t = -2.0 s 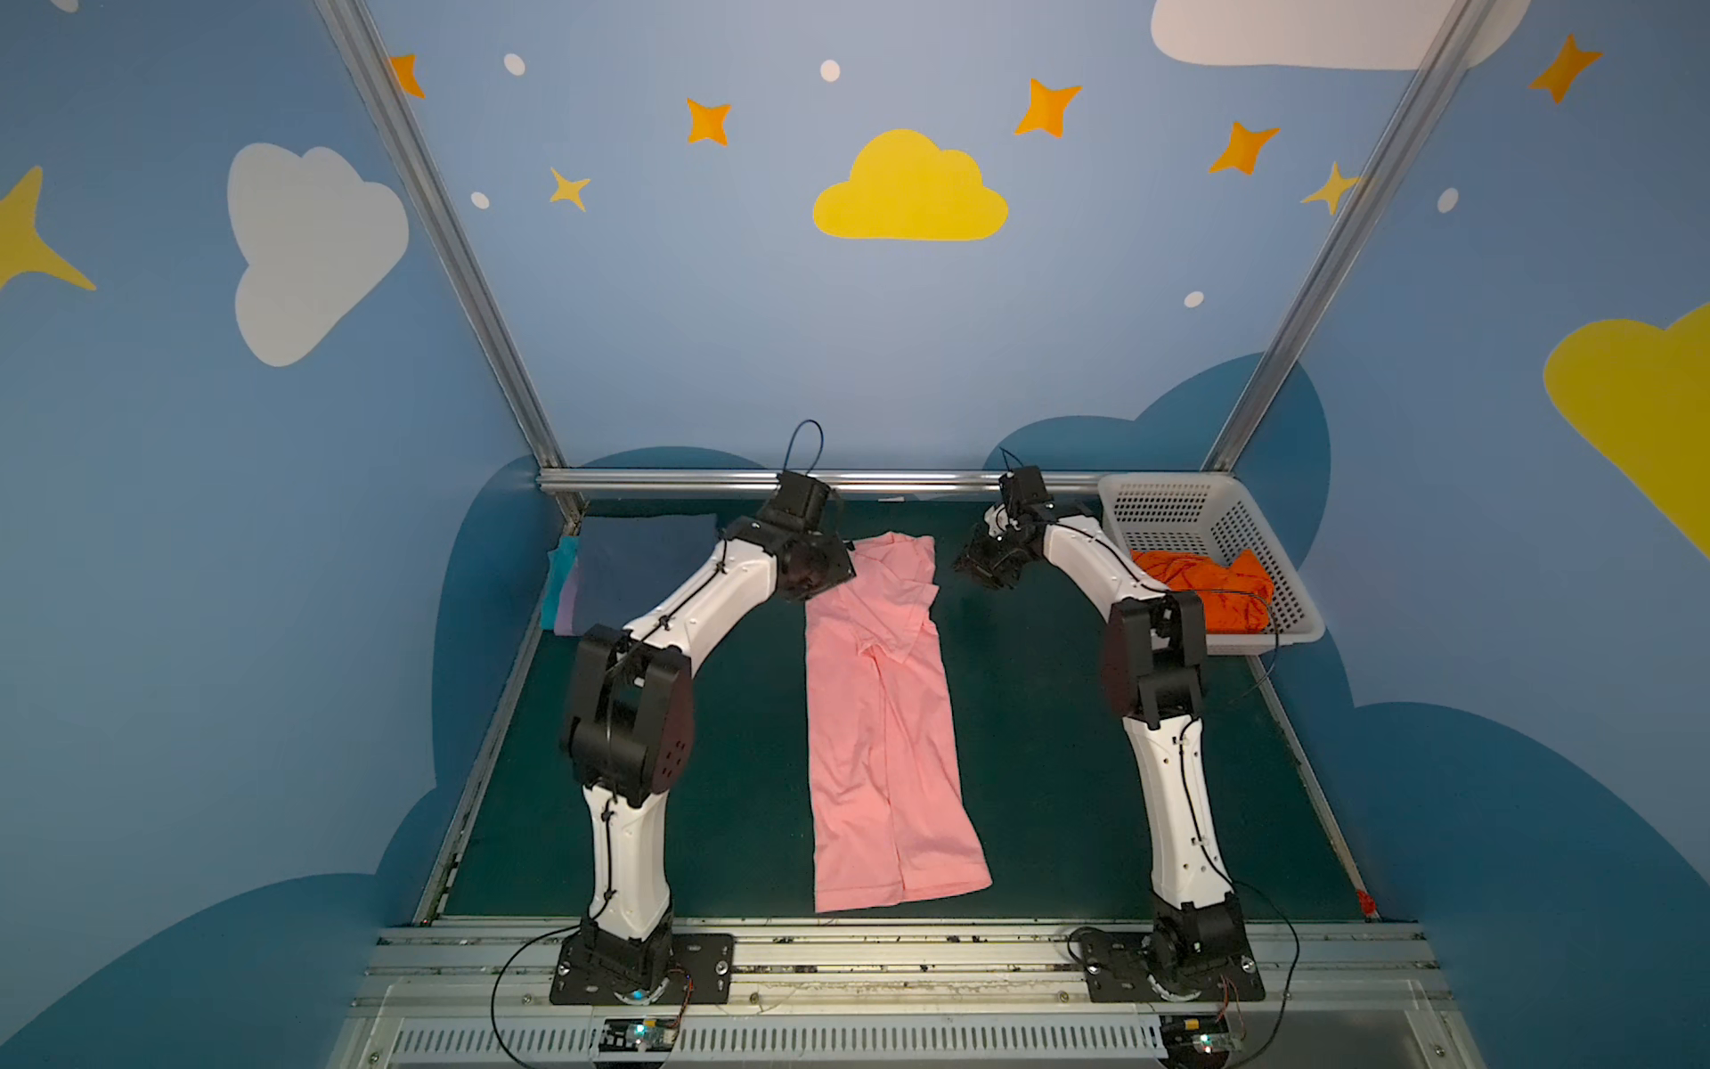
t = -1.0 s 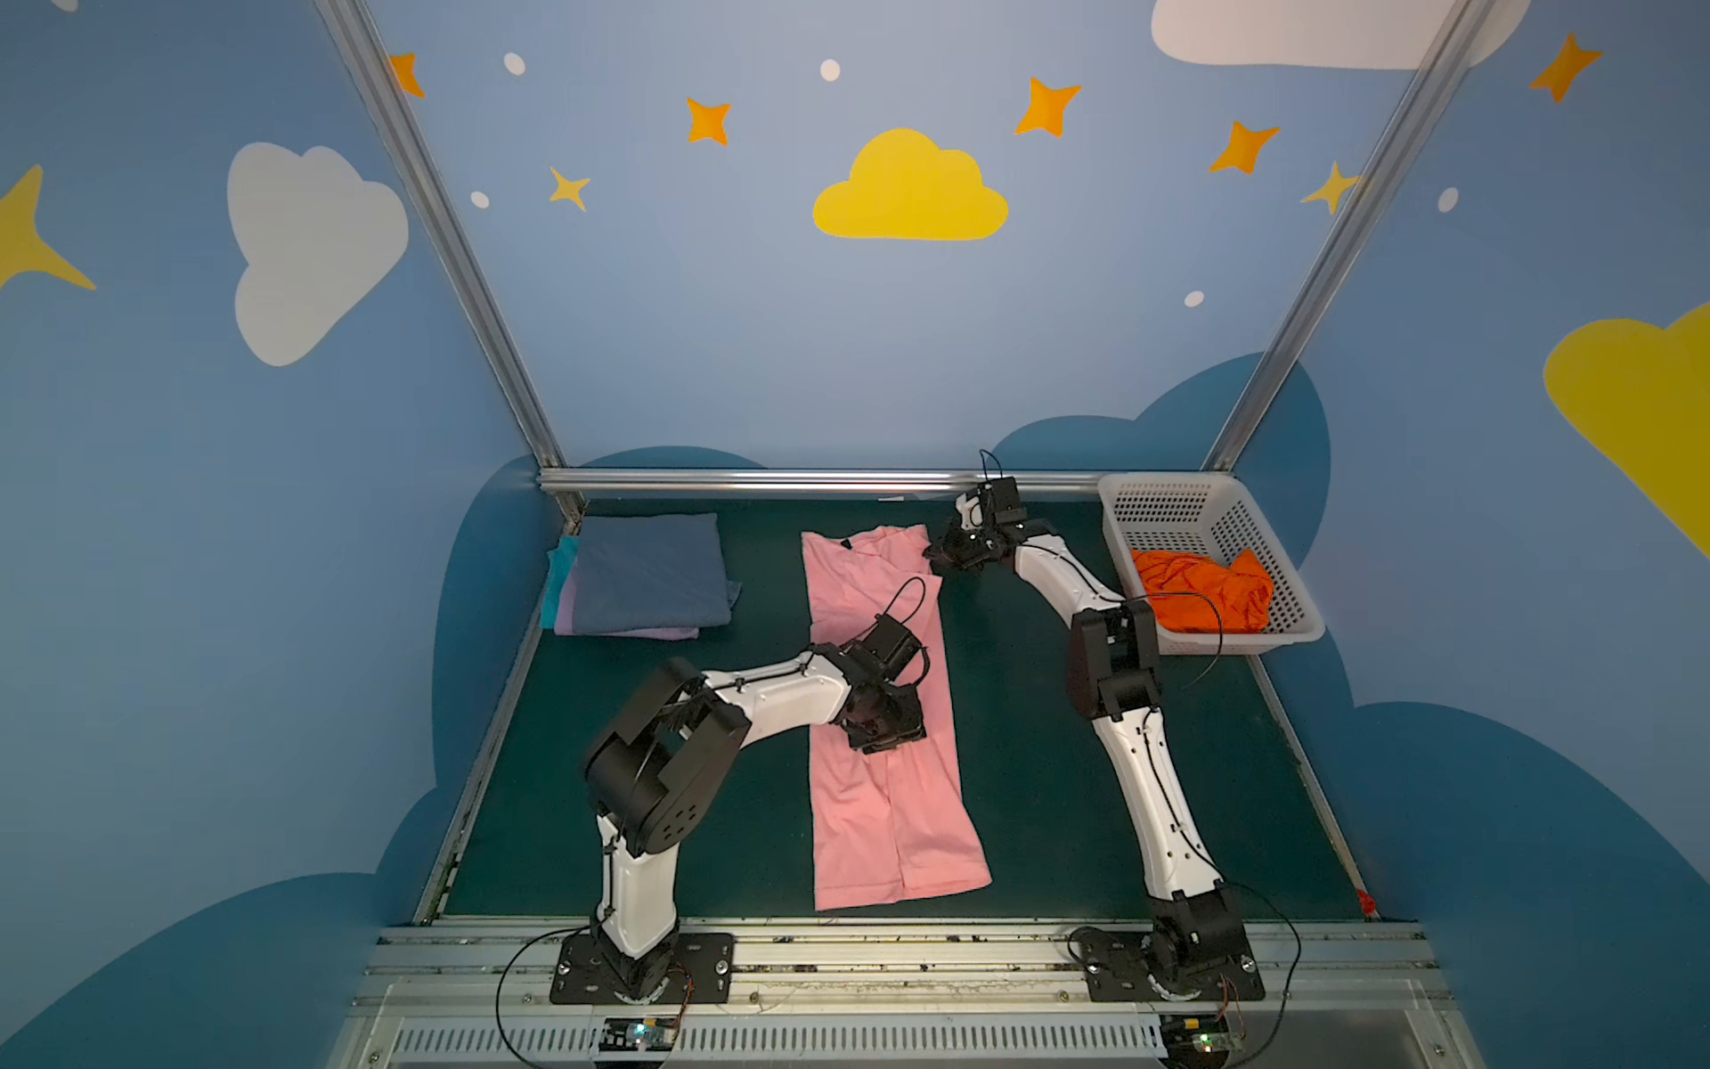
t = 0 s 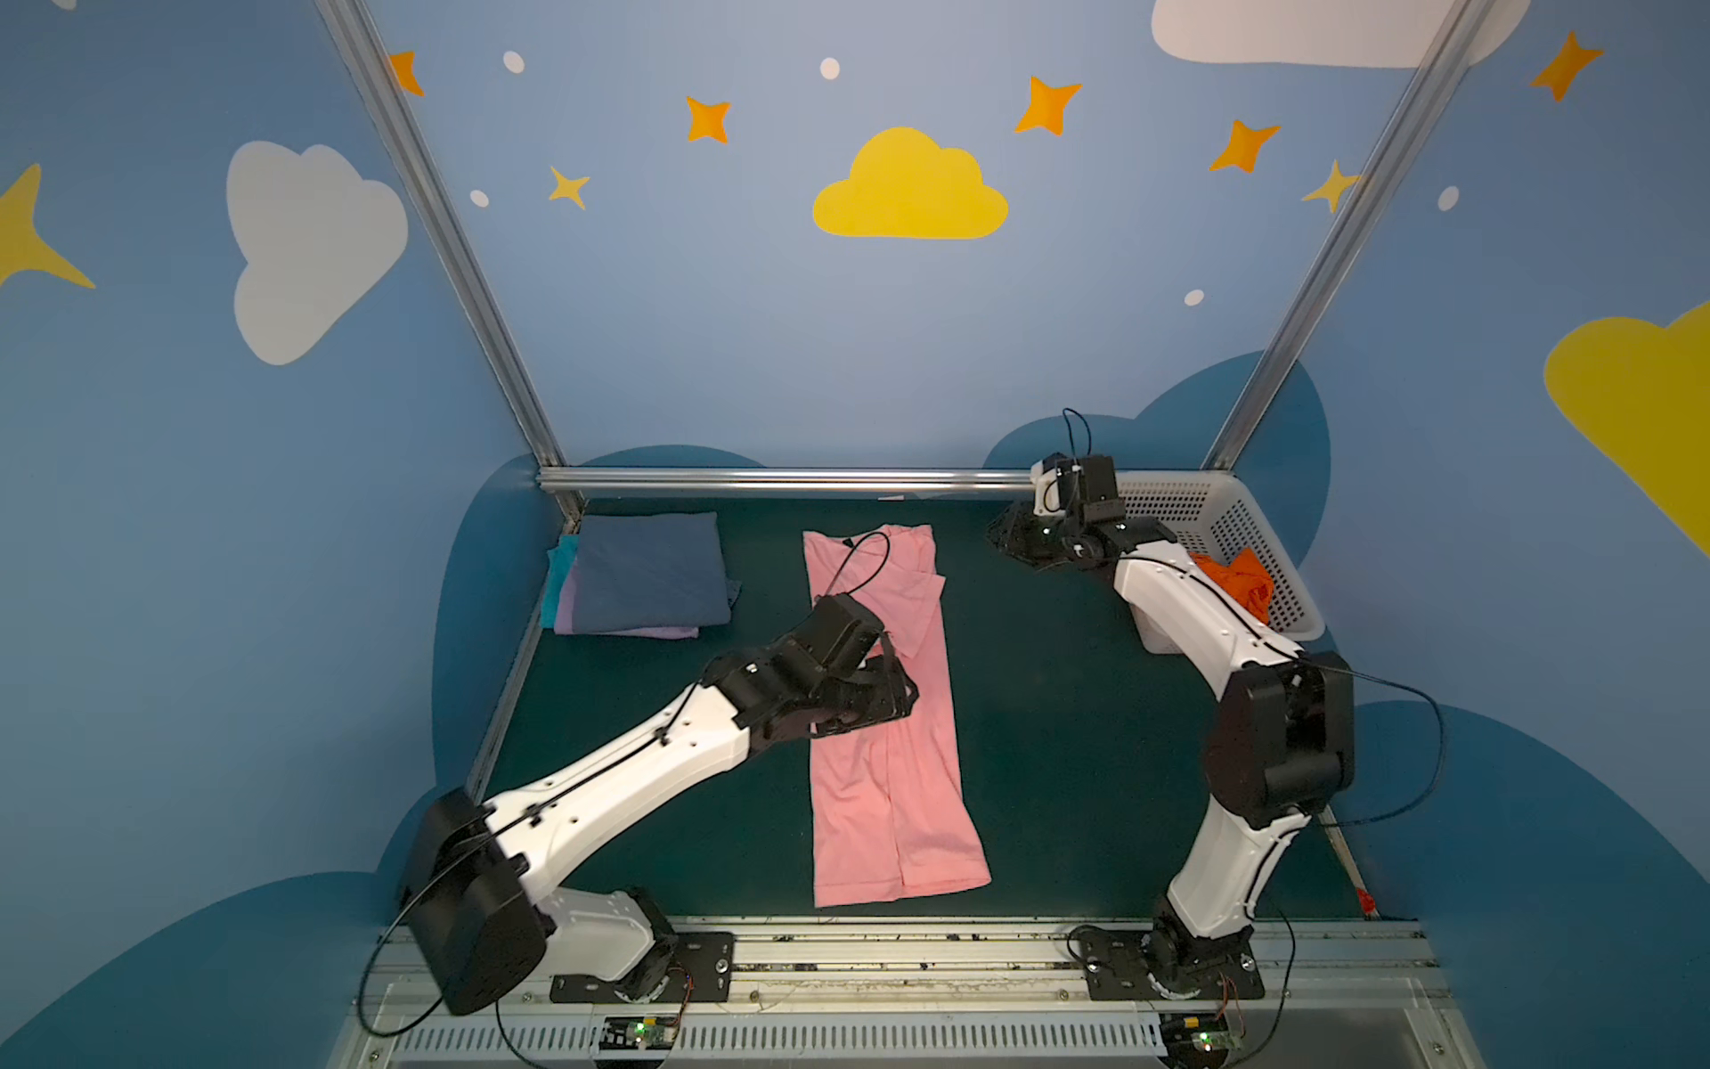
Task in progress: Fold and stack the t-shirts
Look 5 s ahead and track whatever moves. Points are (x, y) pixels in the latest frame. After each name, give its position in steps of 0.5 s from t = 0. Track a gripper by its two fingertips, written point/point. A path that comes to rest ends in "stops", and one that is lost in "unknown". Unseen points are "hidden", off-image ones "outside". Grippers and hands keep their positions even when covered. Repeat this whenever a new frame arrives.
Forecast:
pink t-shirt: (887, 732) (887, 732) (886, 732) (884, 731) (883, 688) (880, 647) (879, 639) stops
left gripper: (914, 698)/(898, 716) (862, 799)/(849, 821) (835, 873)/(826, 890) (828, 893)/(824, 898) (820, 784)/(818, 789) (819, 666)/(815, 671) (811, 624)/(806, 629) (805, 573)/(789, 589) (815, 604)/(796, 620) stops
right gripper: (999, 537)/(1015, 559) (978, 718)/(994, 739) (965, 848)/(977, 863) (968, 885)/(972, 890) (964, 776)/(967, 781) (951, 637)/(956, 642) (928, 595)/(933, 601) (947, 566)/(963, 582) (932, 585)/(949, 599) stops

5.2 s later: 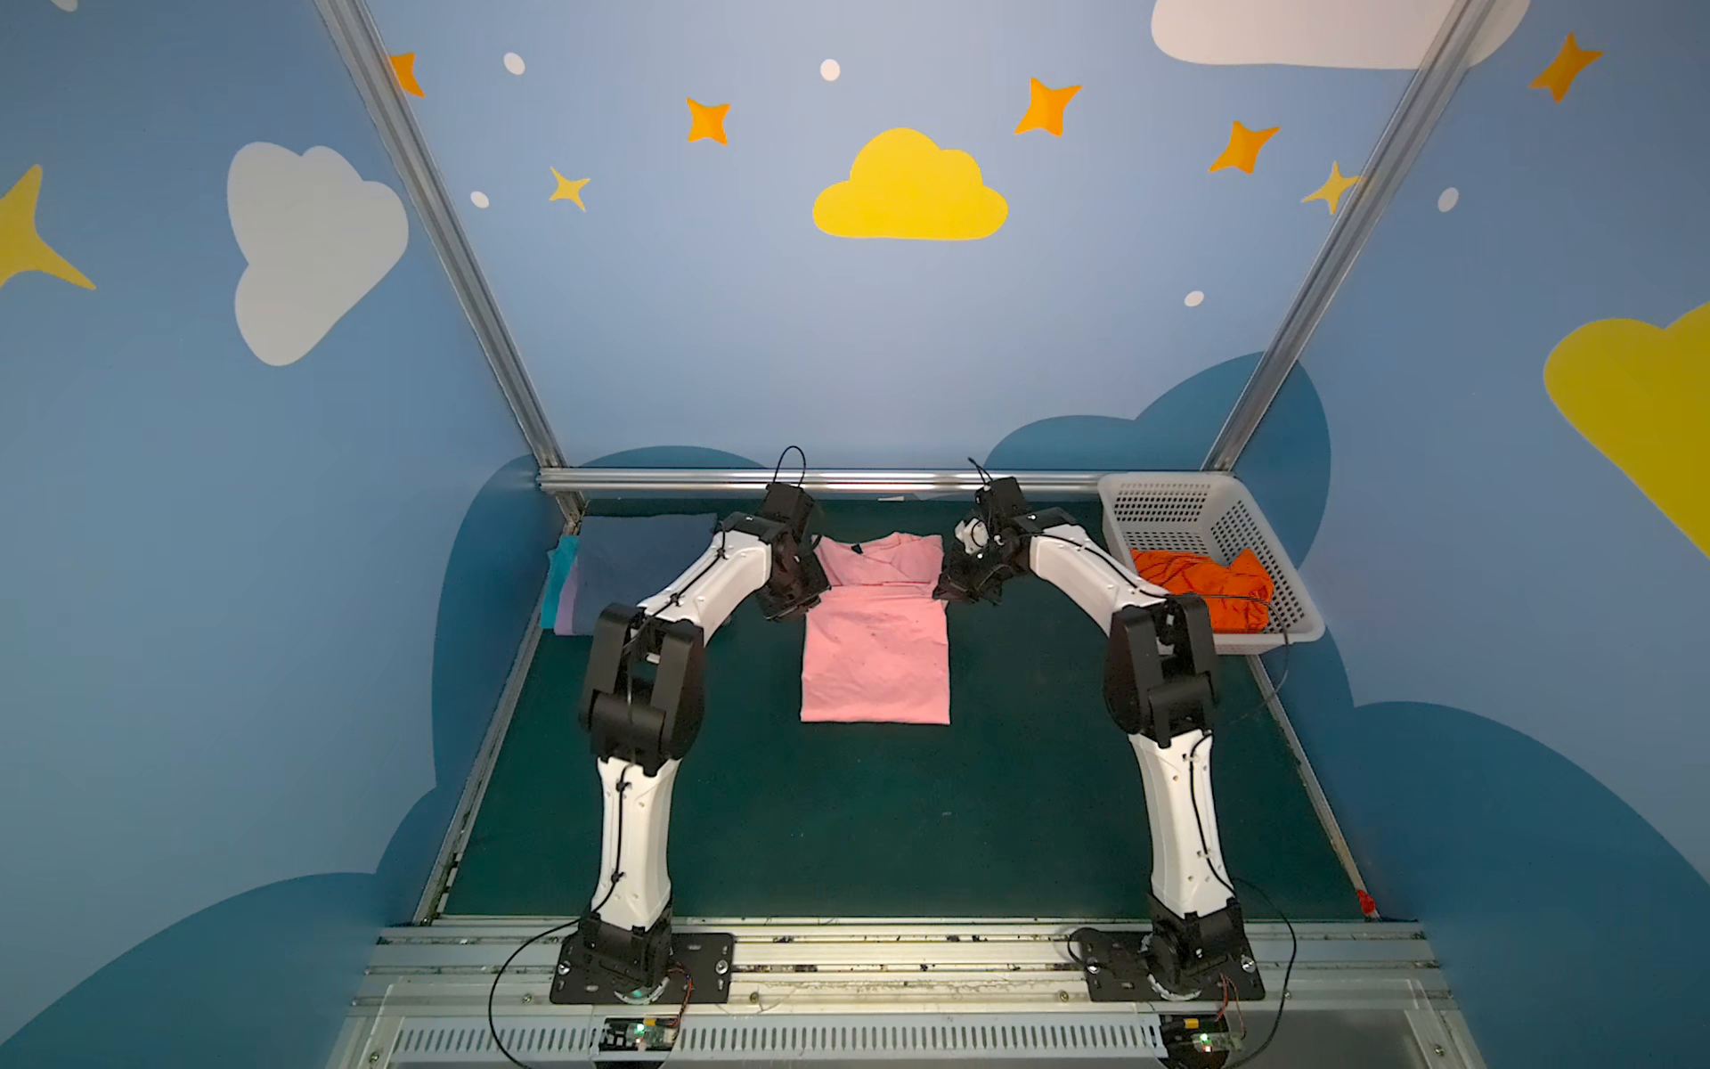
pink t-shirt: (876, 633) (876, 633) (882, 666) (887, 698) (890, 711) (890, 711) (890, 711) (890, 711) (881, 732) (880, 736) (885, 719)
left gripper: (810, 604)/(804, 609) (812, 639)/(804, 647) (807, 672)/(791, 685) (801, 706)/(778, 722) (843, 707)/(815, 719) (893, 700)/(863, 706) (907, 714)/(875, 722) (843, 833)/(831, 839) (815, 856)/(797, 868) (835, 733)/(813, 747) (874, 669)/(858, 675)
right gripper: (938, 588)/(943, 593) (924, 615)/(930, 620) (930, 739)/(936, 745) (936, 864)/(943, 869) (958, 879)/(974, 899) (981, 840)/(1003, 874) (988, 827)/(1007, 860) (939, 811)/(955, 836) (916, 773)/(937, 788) (917, 714)/(939, 724) (924, 665)/(937, 673)

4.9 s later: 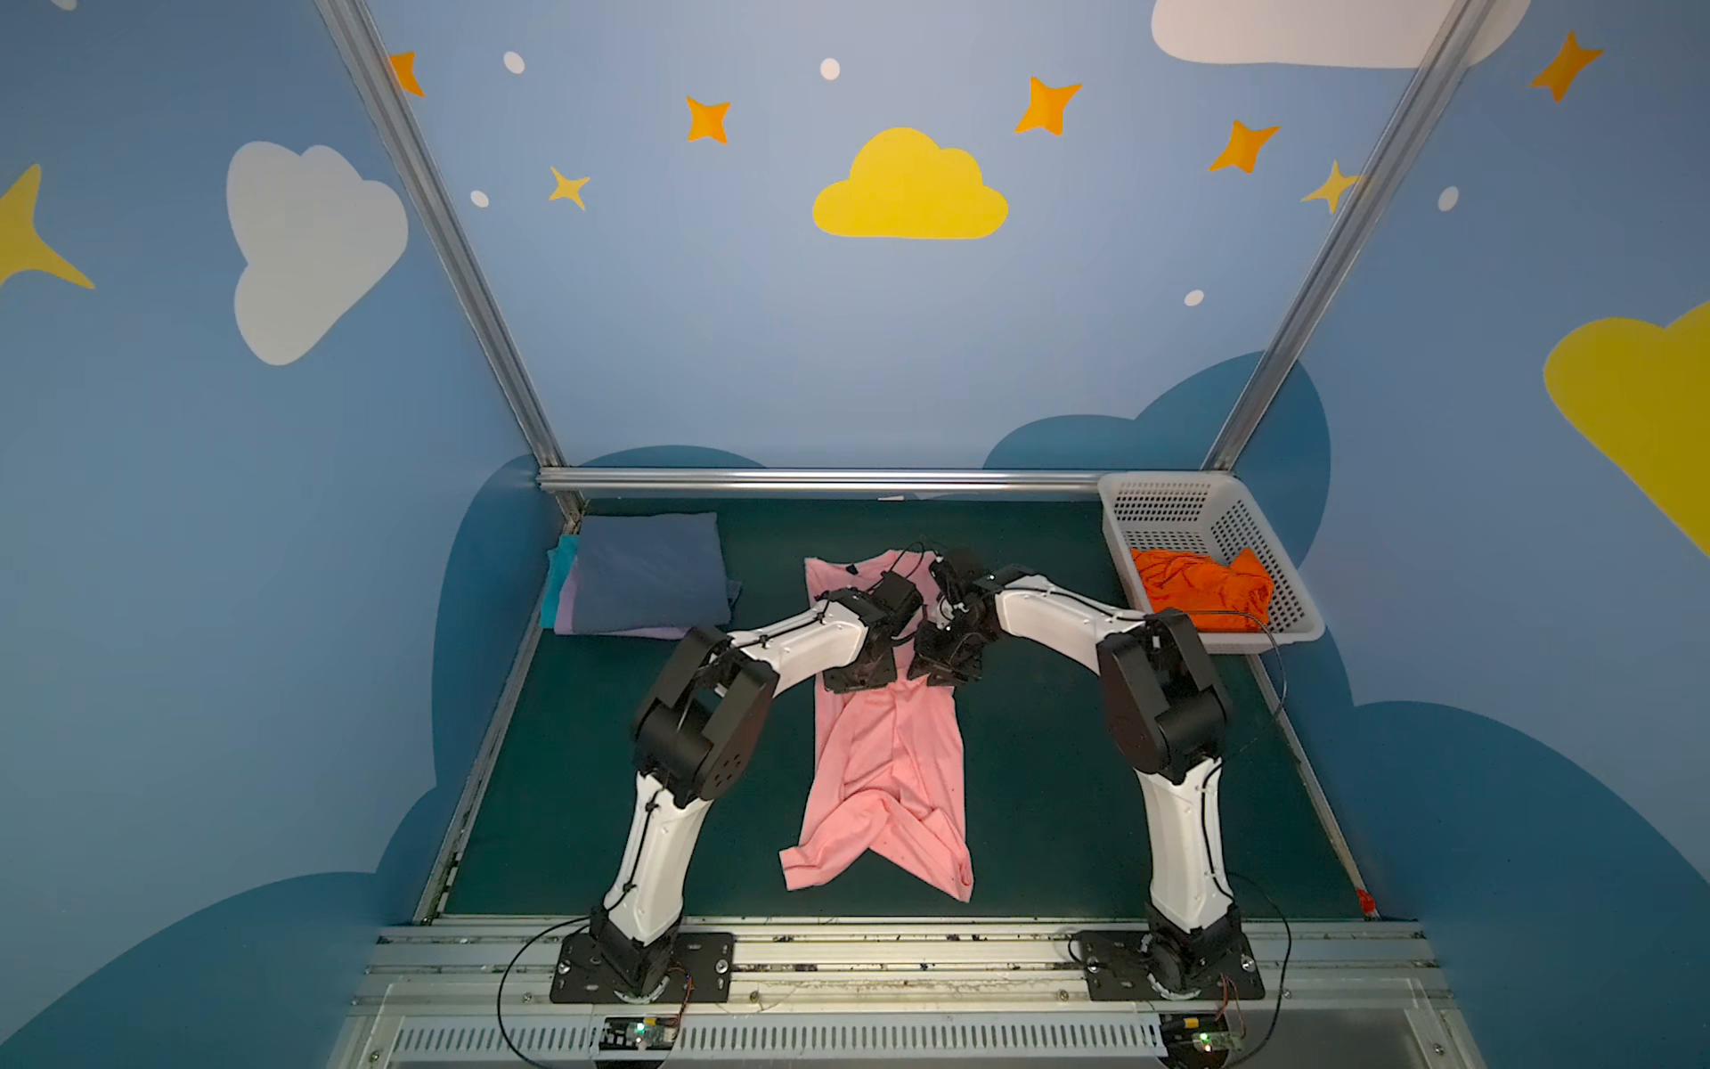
pink t-shirt: (882, 730) (900, 679) (900, 679) (900, 679) (900, 695) (903, 710) (905, 716) (906, 716) (906, 716) (906, 716) (907, 730)
left gripper: (874, 681)/(858, 687) (874, 617)/(858, 625) (867, 631)/(851, 640) (866, 630)/(850, 638) (866, 628)/(850, 636) (870, 626)/(854, 634) (882, 613)/(861, 619) (882, 616)/(861, 621) stops
right gripper: (922, 673)/(935, 681) (932, 633)/(946, 641) (907, 681)/(927, 689) (916, 741)/(931, 748) (946, 845)/(954, 850) (980, 880)/(996, 894) (1020, 823)/(1035, 847) (995, 789)/(1012, 805) (980, 769)/(996, 780) (984, 779)/(996, 786) (994, 845)/(1004, 852)

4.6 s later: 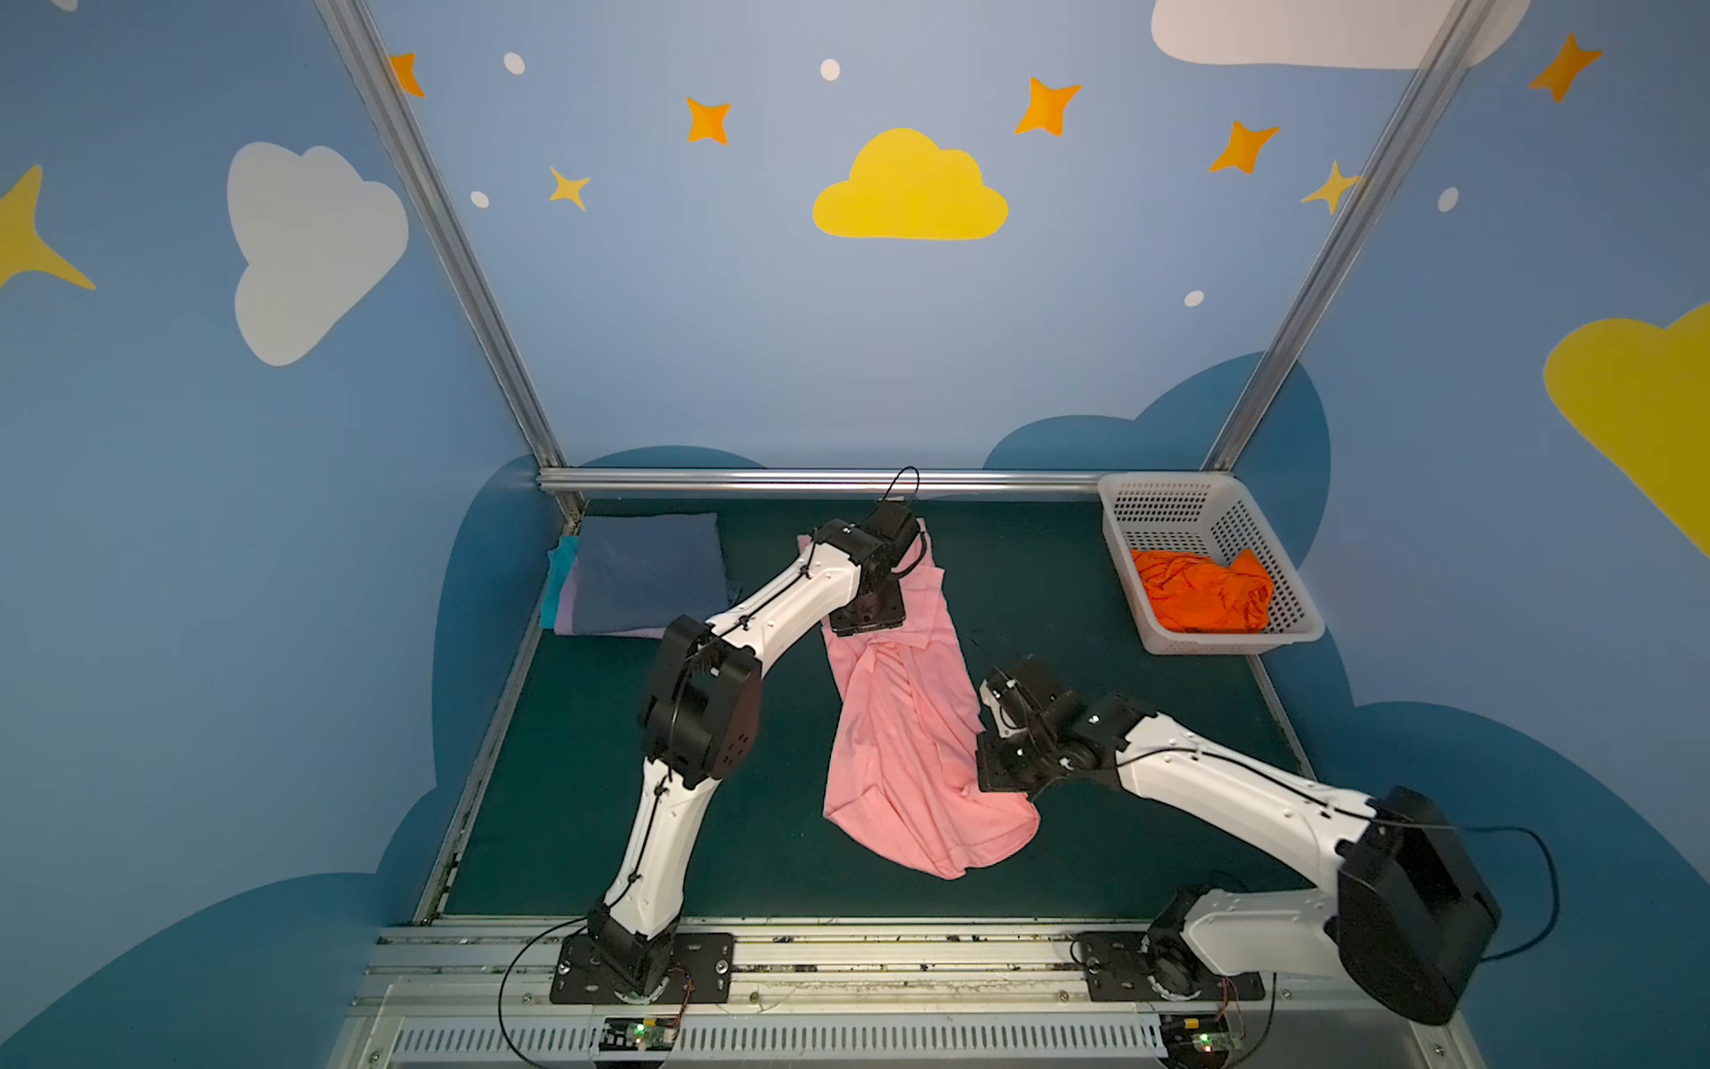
left gripper: (884, 625)/(863, 631) (886, 627)/(865, 633) (880, 632)/(859, 638) (834, 639)/(810, 649) (778, 663)/(751, 679) (780, 663)/(753, 679) (783, 663)/(756, 679) (783, 663)/(756, 679) (783, 663)/(756, 679) (787, 663)/(760, 681) (791, 652)/(767, 668)
right gripper: (986, 783)/(997, 788) (996, 861)/(1006, 869) (963, 883)/(984, 900) (914, 877)/(935, 898) (842, 831)/(863, 847) (839, 826)/(860, 845) (839, 818)/(860, 836) (848, 827)/(866, 844) (858, 826)/(874, 842) (860, 835)/(872, 849) (906, 842)/(914, 853)

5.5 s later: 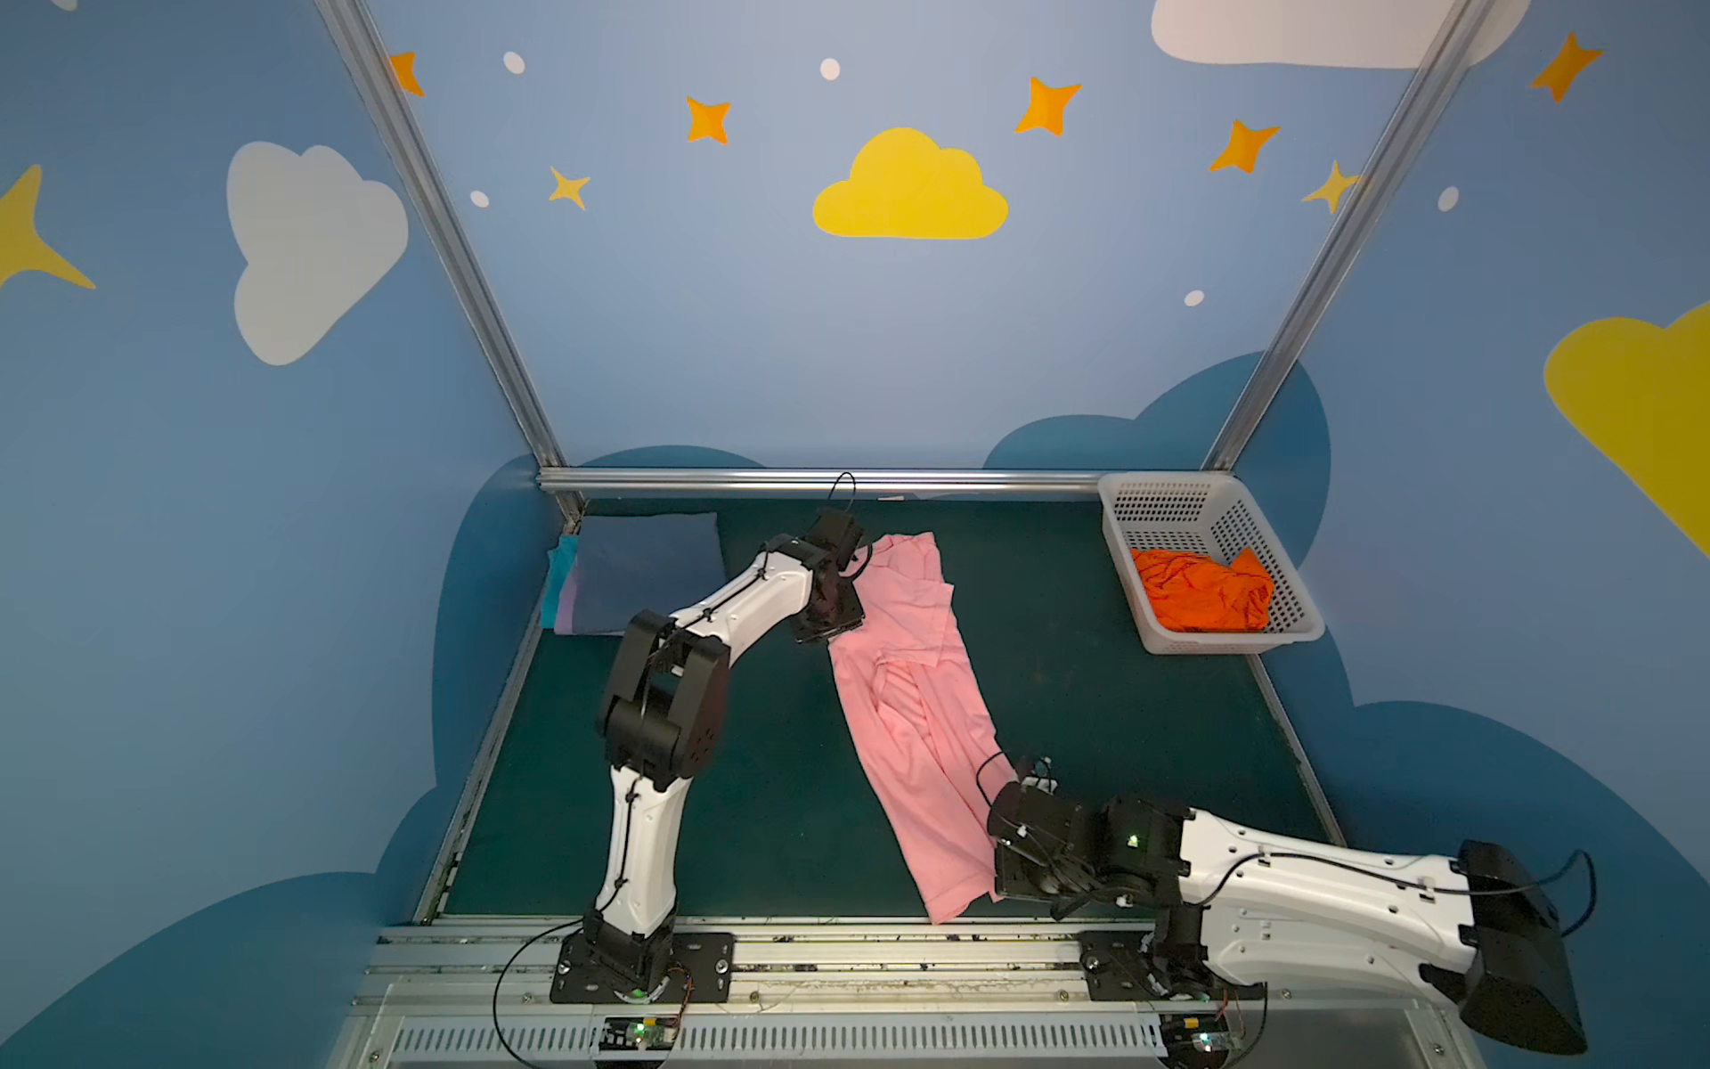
left gripper: (842, 631)/(834, 636) (852, 615)/(844, 620) (858, 591)/(850, 596) (864, 561)/(845, 574) (874, 557)/(851, 570) (874, 595)/(855, 604) (867, 615)/(855, 620) (871, 588)/(860, 593) (854, 611)/(830, 624) (803, 667)/(779, 683) (799, 681)/(774, 698)
right gripper: (999, 885)/(1007, 893) (997, 909)/(1007, 917) (940, 882)/(951, 893) (998, 854)/(1017, 880) (1008, 846)/(1029, 864) (1007, 855)/(1023, 866) (989, 856)/(1002, 863) (957, 836)/(975, 850) (916, 717)/(939, 731) (880, 660)/(904, 670) (896, 671)/(920, 679)

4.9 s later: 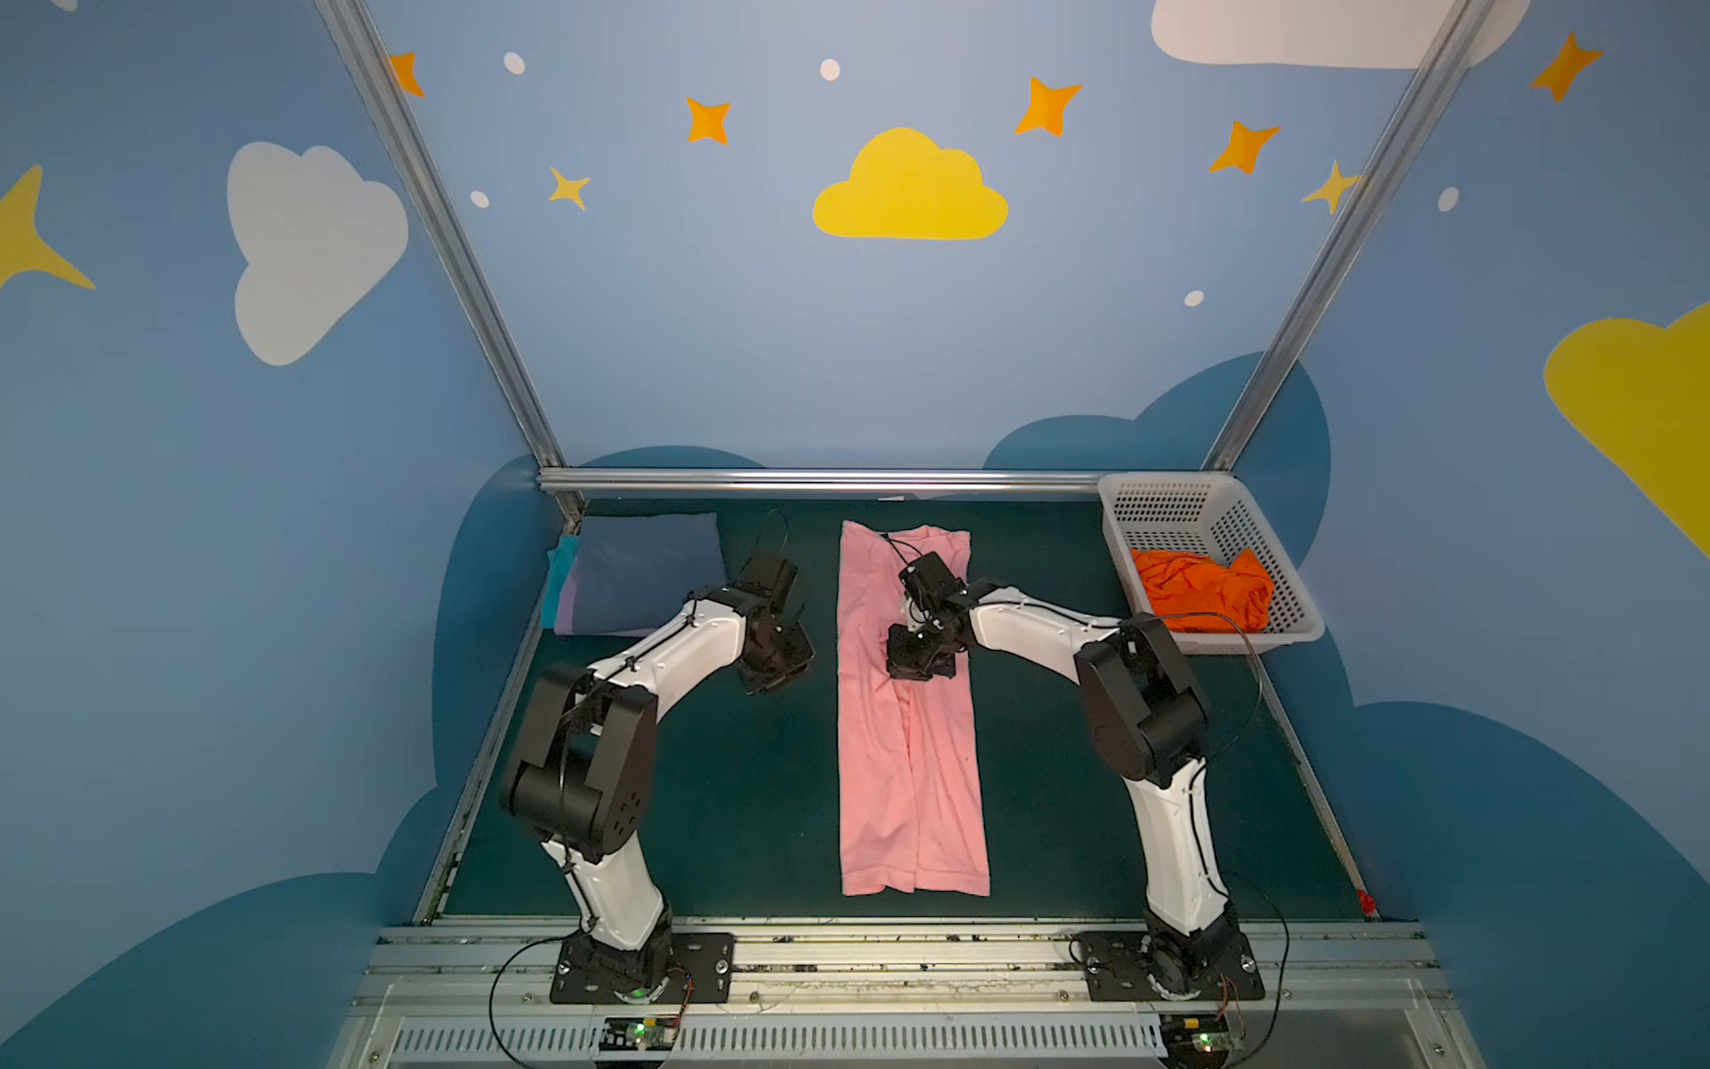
pink t-shirt: (908, 719) (908, 719) (908, 719) (906, 717) (906, 721) (906, 683) (906, 648) (903, 637) (899, 631) stops
left gripper: (799, 673)/(775, 690) (799, 714)/(772, 732) (855, 847)/(836, 869) (859, 876)/(847, 886) (841, 878)/(833, 884) (864, 793)/(858, 799) (860, 672)/(855, 677) (855, 630)/(845, 639) (851, 609)/(835, 623) (847, 588)/(826, 607) (855, 695)/(834, 706)
right gripper: (892, 671)/(916, 679) (908, 671)/(932, 681) (967, 807)/(986, 828) (974, 867)/(984, 880) (1001, 869)/(1007, 879) (999, 797)/(1004, 806) (982, 680)/(987, 686) (969, 639)/(978, 648) (957, 620)/(971, 633) (946, 601)/(965, 617) (906, 623)/(930, 633)

